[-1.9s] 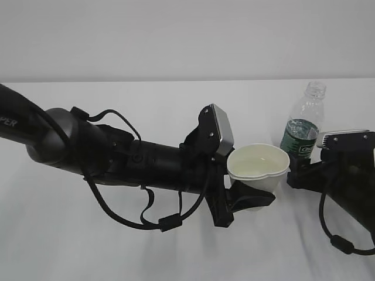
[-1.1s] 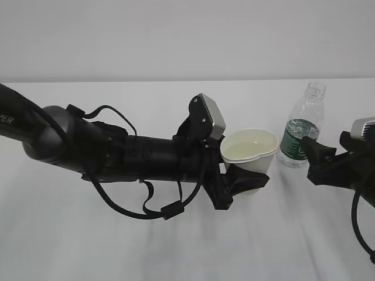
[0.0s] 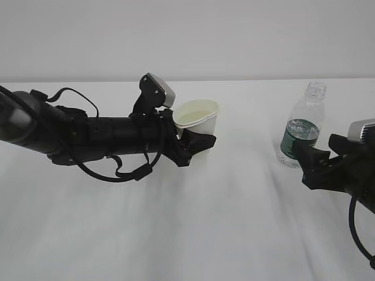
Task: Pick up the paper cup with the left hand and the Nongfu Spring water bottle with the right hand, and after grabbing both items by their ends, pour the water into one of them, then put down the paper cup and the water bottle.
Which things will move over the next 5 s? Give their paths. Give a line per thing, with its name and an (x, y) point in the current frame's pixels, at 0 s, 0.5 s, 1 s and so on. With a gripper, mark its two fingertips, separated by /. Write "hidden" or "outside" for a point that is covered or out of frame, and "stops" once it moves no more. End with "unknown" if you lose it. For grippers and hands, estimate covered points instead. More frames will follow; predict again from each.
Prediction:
white paper cup: (197, 126) (172, 122) (146, 116) (133, 114) (122, 112) (119, 113) (116, 114) (112, 116) (106, 125) (105, 129) (102, 136)
robot's left gripper: (201, 128)/(213, 140) (178, 125)/(190, 134) (151, 119)/(164, 127) (141, 116)/(154, 124) (128, 112)/(142, 120) (125, 114)/(139, 122) (123, 114)/(137, 122) (116, 116)/(131, 124) (111, 125)/(126, 133) (110, 128)/(126, 135) (108, 135)/(123, 142)

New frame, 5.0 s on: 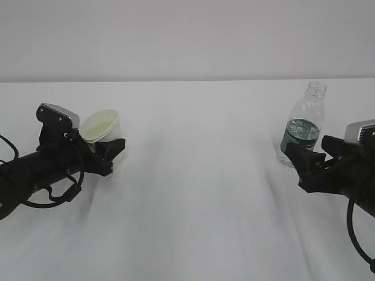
white paper cup: (103, 135) (101, 139) (100, 143) (99, 146) (99, 146) (100, 146) (100, 146) (100, 148) (100, 151) stops
robot's left gripper: (108, 135)/(124, 142) (106, 140)/(121, 147) (105, 144)/(121, 151) (105, 145)/(120, 152) (105, 145)/(121, 152) (105, 145)/(121, 152) (106, 146)/(121, 153) (105, 149)/(120, 155) (105, 151)/(121, 158) (103, 152)/(123, 161) (105, 153)/(126, 163)

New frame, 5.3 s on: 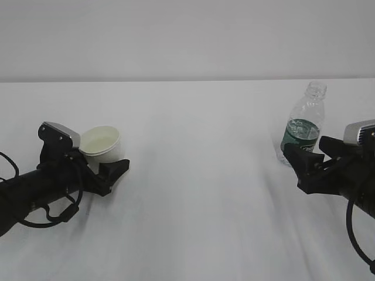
robot's left gripper: (106, 153)/(127, 164) (102, 154)/(125, 165) (99, 155)/(124, 167) (92, 162)/(118, 175) (84, 167)/(111, 180) (72, 154)/(100, 167) (58, 163)/(88, 176) (22, 172)/(55, 180) (4, 146)/(38, 150) outside/(20, 132) outside/(20, 99)
robot's right gripper: (288, 149)/(318, 143) (288, 149)/(318, 143) (288, 149)/(318, 143) (288, 149)/(318, 143) (287, 150)/(317, 143) (282, 152)/(311, 145) (287, 144)/(317, 136) (300, 163)/(331, 155) (320, 132)/(354, 126) (323, 124)/(358, 120) (312, 98)/(347, 93)

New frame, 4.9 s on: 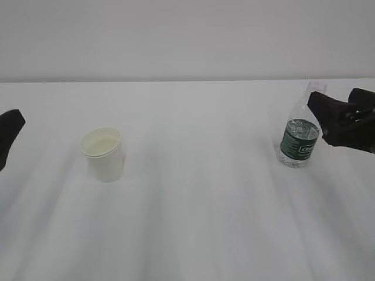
robot's left gripper: outside/(19, 115) outside/(25, 71) outside/(0, 49) outside outside outside outside stops
robot's right gripper: (314, 101)/(349, 96) (313, 90)/(349, 85) (330, 72)/(368, 66) (366, 76)/outside outside outside outside stops

